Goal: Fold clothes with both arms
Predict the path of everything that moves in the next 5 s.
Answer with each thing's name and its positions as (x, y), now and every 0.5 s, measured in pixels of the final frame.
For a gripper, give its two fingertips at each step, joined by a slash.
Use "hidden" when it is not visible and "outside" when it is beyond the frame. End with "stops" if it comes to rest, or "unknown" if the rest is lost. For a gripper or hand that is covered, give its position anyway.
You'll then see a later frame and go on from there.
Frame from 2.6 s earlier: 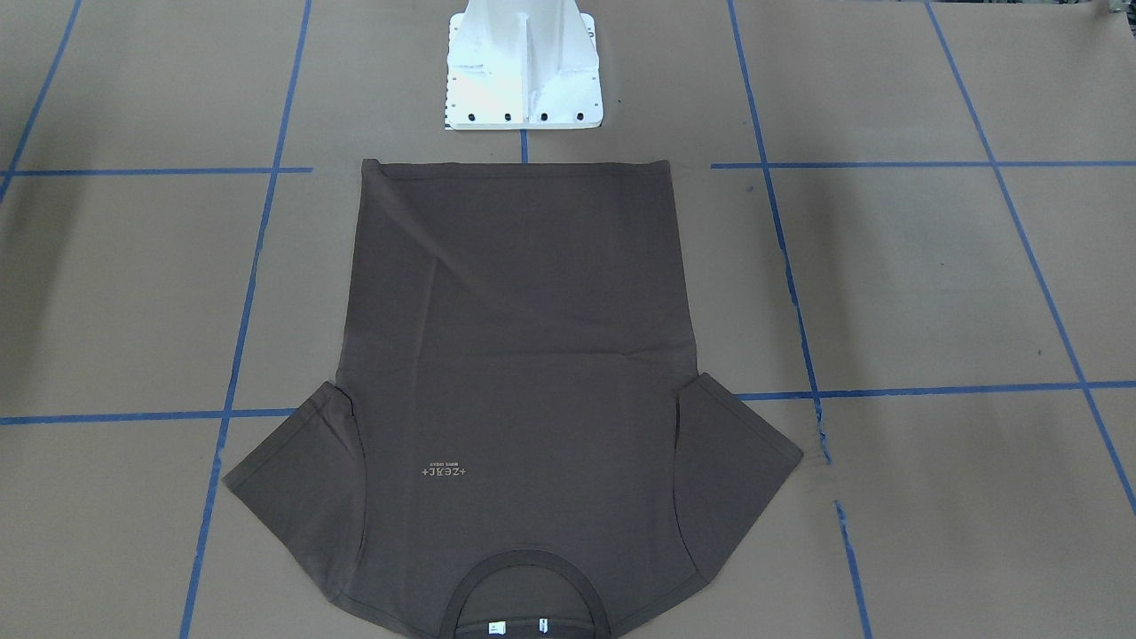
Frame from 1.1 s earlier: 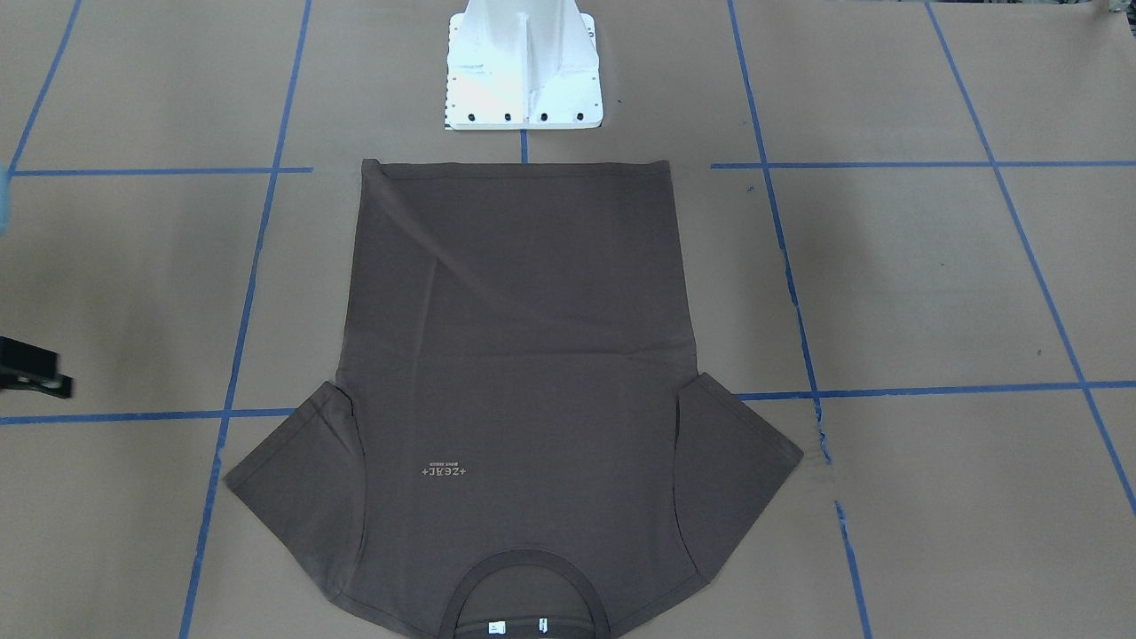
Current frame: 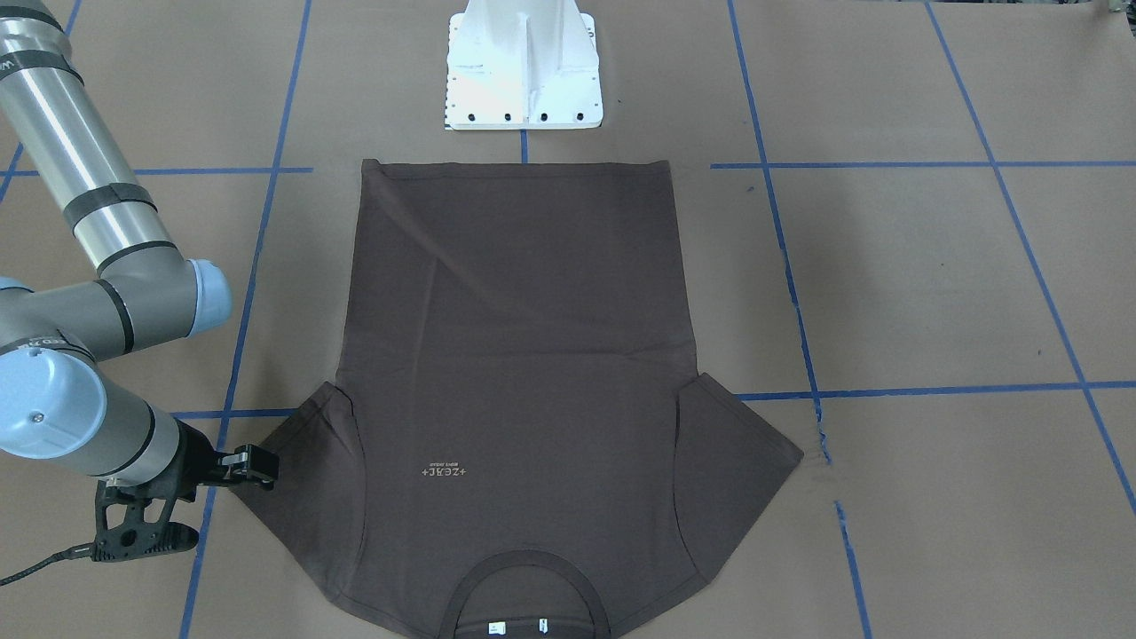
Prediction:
robot's left gripper: outside outside outside outside outside outside outside outside outside/(1124, 382) (979, 423)/(908, 419) (841, 443)/(778, 448)
robot's right gripper: (270, 481)/(199, 493) (273, 473)/(204, 484) (267, 473)/(208, 481) (255, 478)/(220, 482) (252, 480)/(251, 480) (317, 493)/(316, 493) (412, 480)/(411, 480) (449, 464)/(405, 483) (447, 447)/(375, 463) (339, 390)/(261, 393) (310, 372)/(233, 373)

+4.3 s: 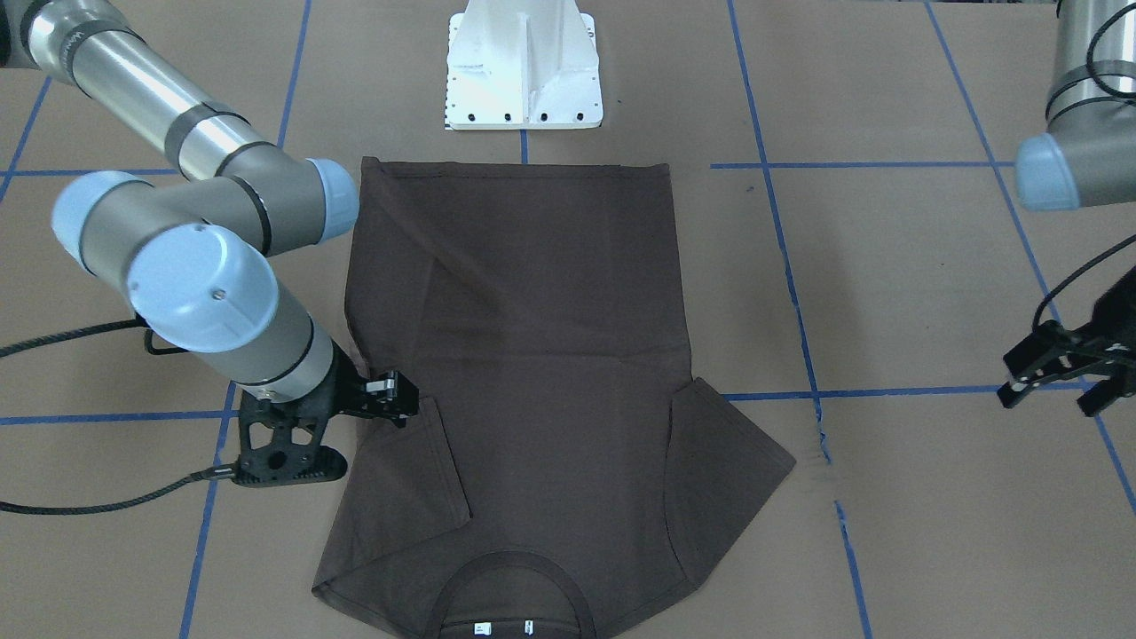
robot's left gripper: (1081, 414)/(1005, 405) (888, 430)/(822, 432) (816, 451)/(755, 458) (811, 454)/(752, 461) (813, 457)/(757, 464) (810, 460)/(762, 466) (803, 463)/(768, 468) (782, 467)/(779, 467) (749, 462)/(747, 462) (660, 463)/(659, 463) (600, 463)/(599, 463)
robot's right gripper: (397, 419)/(321, 426) (313, 375)/(235, 377) stops

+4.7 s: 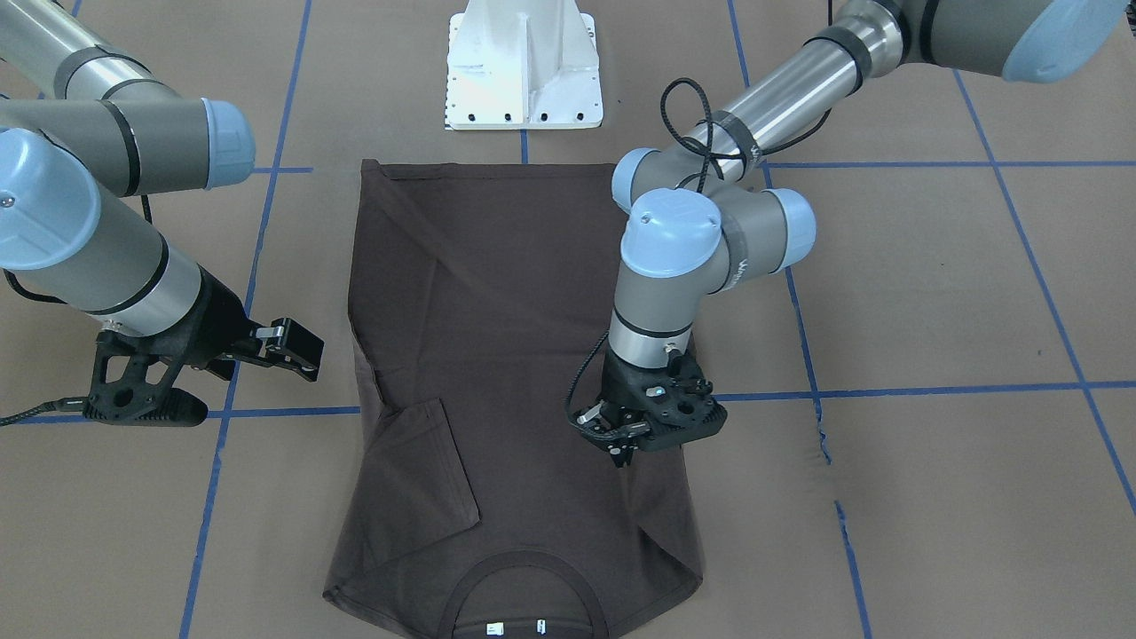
robot's left gripper: (624, 463)/(622, 463) (595, 461)/(593, 461) (608, 433)/(549, 442) (680, 357)/(611, 356) (738, 306)/(668, 301) (741, 298)/(671, 292) (739, 295)/(669, 288) stops
robot's right gripper: (313, 373)/(237, 372) (312, 374)/(235, 373) (312, 368)/(237, 366) (328, 295)/(262, 290) (371, 231)/(315, 225) (402, 198)/(349, 191) (393, 180)/(340, 173) (389, 171)/(339, 164) (389, 172)/(345, 166) (376, 171)/(364, 169) (376, 167)/(375, 167)

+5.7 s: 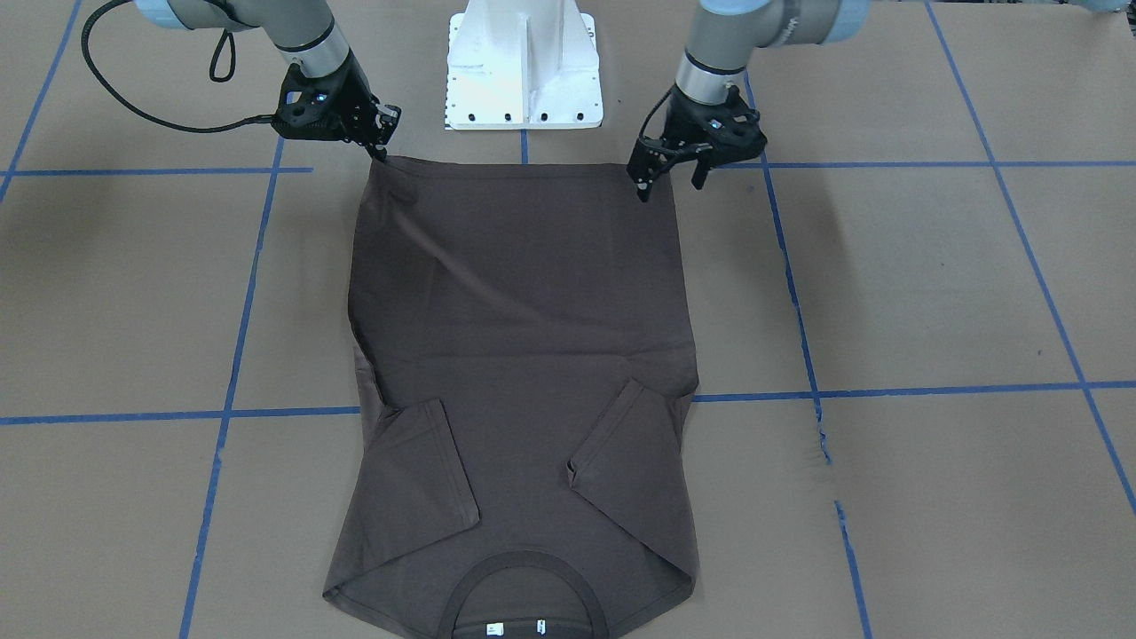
dark brown T-shirt: (518, 403) (519, 403) (520, 403) (520, 403) (521, 402) (522, 401) (522, 400) (523, 391) (527, 350) (531, 309) (536, 295)
robot's left gripper: (692, 189)/(642, 200) (668, 155)/(625, 170) (675, 160)/(633, 175) (676, 165)/(638, 180) (668, 171)/(645, 180) (666, 172)/(649, 179) (659, 174)/(656, 175) (656, 153)/(655, 153) (646, 74)/(644, 74) (649, 32)/(648, 32) (672, 72)/(671, 72)
robot's right gripper: (383, 159)/(382, 158) (389, 156)/(388, 156) (391, 156)/(390, 156) (391, 155)/(390, 155) (392, 153)/(390, 153) (389, 152)/(388, 152) (389, 153)/(388, 153) (383, 141)/(382, 141) (353, 88)/(351, 88) (352, 69)/(351, 69) (354, 124)/(353, 125)

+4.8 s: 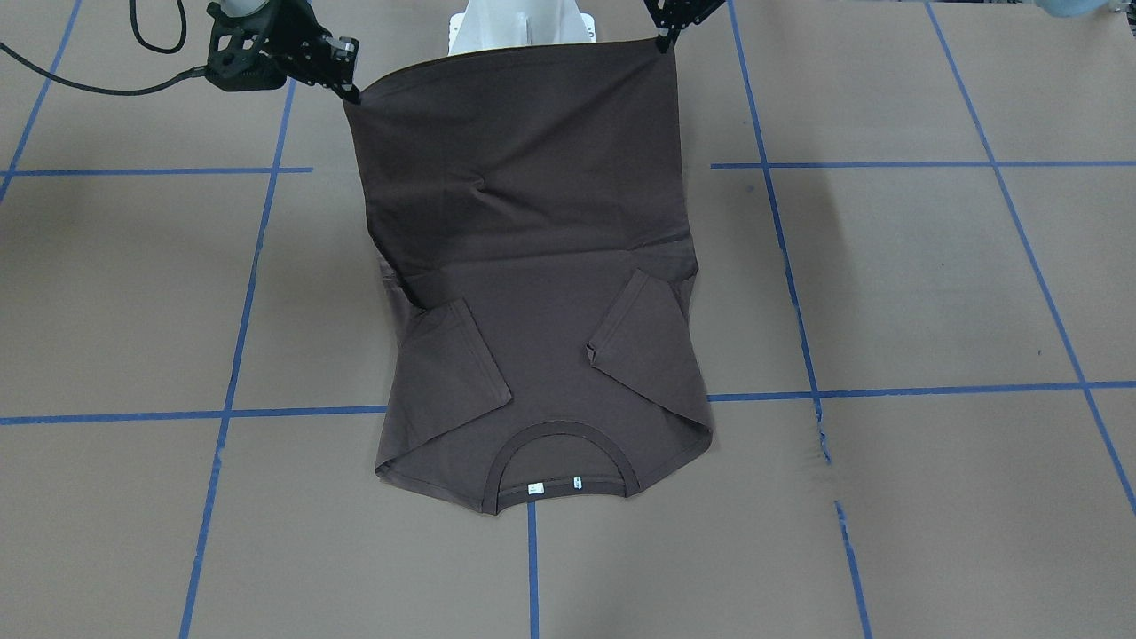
dark brown T-shirt: (534, 282) (539, 321) (543, 343) (545, 353) (545, 361) (542, 364) (543, 368) stops
robot's left gripper: (663, 53)/(662, 53) (684, 126)/(682, 126) (709, 220)/(707, 221) (738, 306)/(736, 307) (750, 352)/(748, 353) (731, 371)/(729, 371) (731, 391)/(729, 392) (746, 406)/(744, 406) (744, 406)/(742, 407) (743, 406)/(740, 407) (766, 395)/(710, 408)
robot's right gripper: (356, 102)/(354, 102) (365, 185)/(364, 185) (372, 265)/(370, 265) (360, 335)/(359, 335) (358, 386)/(357, 386) (362, 403)/(361, 403) (365, 410)/(364, 409) (365, 417)/(363, 416) (358, 431)/(356, 430) (372, 434)/(356, 430) (394, 427)/(338, 415)

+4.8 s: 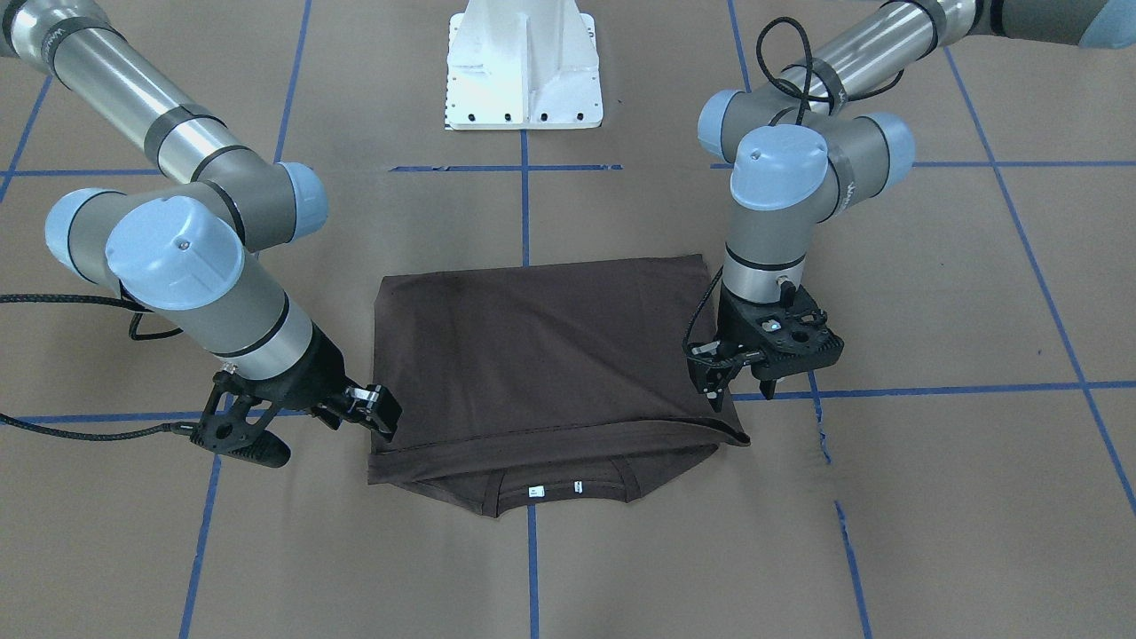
dark brown T-shirt: (547, 376) (547, 376) (547, 376) (547, 376) (547, 376) (513, 354) (445, 300) (401, 249) stops
robot's left gripper: (761, 399)/(717, 409) (762, 386)/(696, 400) (760, 370)/(691, 384) (761, 368)/(691, 382) (762, 367)/(692, 381) (760, 367)/(690, 380) (754, 363)/(684, 376) (745, 356)/(675, 368) (674, 286)/(613, 297) (614, 220)/(565, 237) (593, 191)/(552, 211)
robot's right gripper: (389, 434)/(343, 423) (394, 368)/(334, 359) (405, 307)/(352, 303) (413, 296)/(367, 293) (398, 293)/(393, 293) (367, 277)/(367, 277) (311, 181)/(311, 181) (307, 117)/(299, 117) (329, 117)/(286, 116) (330, 137)/(277, 139) (329, 142)/(276, 145)

